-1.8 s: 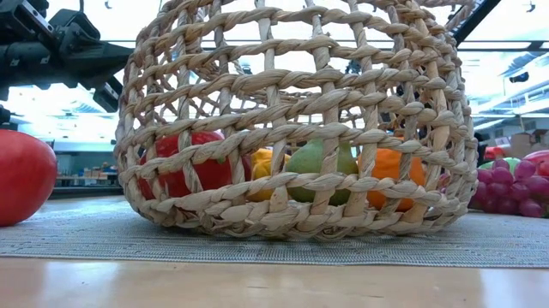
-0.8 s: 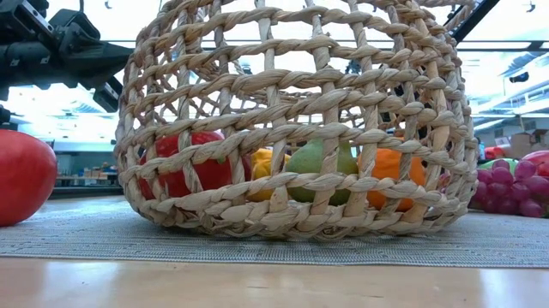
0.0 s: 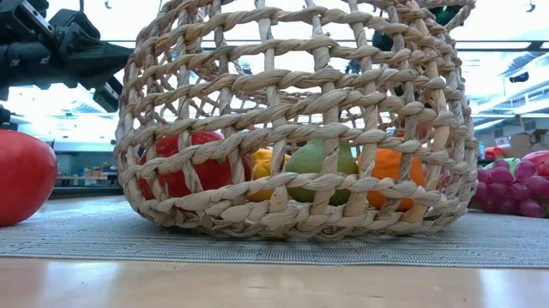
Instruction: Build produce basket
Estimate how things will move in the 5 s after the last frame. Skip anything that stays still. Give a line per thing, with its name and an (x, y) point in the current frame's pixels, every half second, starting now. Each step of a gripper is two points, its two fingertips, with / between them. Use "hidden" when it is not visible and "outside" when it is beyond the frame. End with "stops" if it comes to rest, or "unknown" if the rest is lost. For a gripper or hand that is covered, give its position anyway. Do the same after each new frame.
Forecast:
dark red apple: (415, 125) (350, 12) hidden hidden hidden hidden (287, 1) (285, 1) (273, 22) (270, 69) (271, 135)
robot's right gripper: (402, 127)/(419, 132) outside/(348, 25) outside outside outside outside outside outside/(286, 8) outside/(278, 19) (262, 61)/(264, 95) (264, 74)/(268, 107)

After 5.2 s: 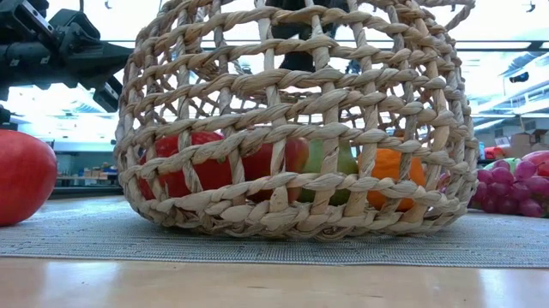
dark red apple: (270, 164) (262, 165) (291, 169) (345, 168) stops
bright red apple: hidden hidden hidden hidden hidden hidden (324, 56) (321, 30) (314, 11) (309, 6) (309, 1)
robot's right gripper: (269, 51)/(272, 88) (299, 44)/(305, 62) (327, 122)/(343, 132) (322, 159)/(338, 171) (320, 180)/(336, 188) (320, 155)/(334, 165) (316, 60)/(328, 81) outside/(317, 13) outside/(307, 21) outside/(300, 12) outside

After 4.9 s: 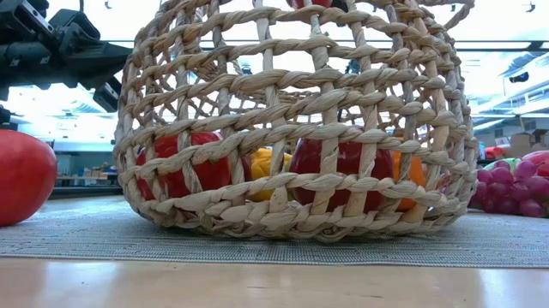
bright red apple: (309, 1) hidden hidden hidden (288, 4) (279, 6) (269, 10) (261, 64) (268, 114) (275, 122) (275, 122)
robot's right gripper: outside outside outside outside (283, 4)/outside (281, 17)/outside (271, 14)/outside (263, 64)/(244, 54) (263, 71)/(251, 72) outside outside

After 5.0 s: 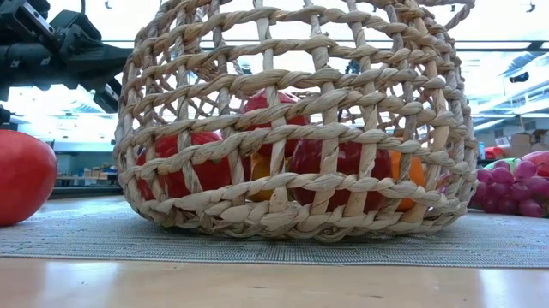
robot's right gripper: outside outside outside outside outside outside outside outside outside outside (294, 4)/outside

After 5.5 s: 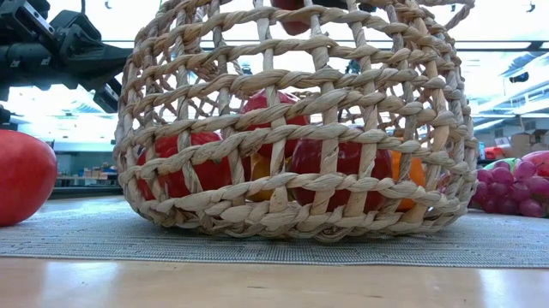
bright red apple: (275, 122) (275, 122) (275, 122) (275, 122) (275, 122) (270, 136) (265, 150) (259, 163) (250, 165) stops
red apple: (297, 9) (300, 10) (303, 6) hidden hidden hidden hidden (283, 145) stops
robot's right gripper: (295, 5)/outside (292, 2)/(287, 13) outside/(293, 25) outside outside outside/(277, 34) (258, 57)/(255, 89) (259, 42)/(256, 78) outside/(307, 26) (396, 8)/(410, 25) (446, 105)/(477, 105)

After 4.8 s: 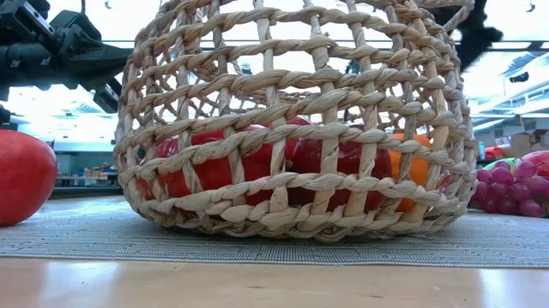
light green fruit: (503, 175) (503, 175) (503, 175) (504, 175) (505, 175) (497, 171) (425, 141) hidden hidden hidden hidden
robot's right gripper: (425, 71)/(453, 78) (464, 128)/(499, 123) (482, 154)/(517, 145) (489, 178)/(522, 165) (497, 188)/(526, 174) (497, 185)/(523, 174) (420, 143)/(445, 147) outside/(330, 39) outside outside outside

